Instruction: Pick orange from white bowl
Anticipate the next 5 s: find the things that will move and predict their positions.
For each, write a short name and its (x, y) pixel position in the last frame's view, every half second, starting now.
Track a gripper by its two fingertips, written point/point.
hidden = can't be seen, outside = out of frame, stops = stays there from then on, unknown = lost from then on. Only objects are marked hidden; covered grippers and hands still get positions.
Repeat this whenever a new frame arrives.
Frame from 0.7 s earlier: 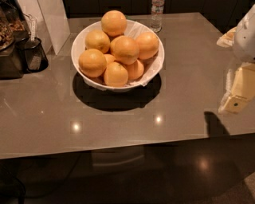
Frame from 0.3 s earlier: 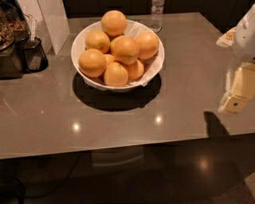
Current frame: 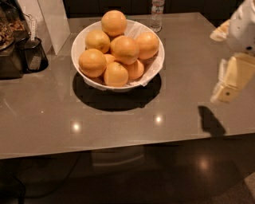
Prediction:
robot gripper: (213, 100)/(211, 37) (184, 75)/(181, 21) (168, 64)/(164, 15) (157, 61)/(154, 14) (142, 64)/(137, 22) (128, 69)/(121, 32) (124, 69)/(118, 36) (120, 65)/(117, 39) (118, 63)/(117, 40) (118, 62)/(117, 40) (118, 59)/(116, 37)

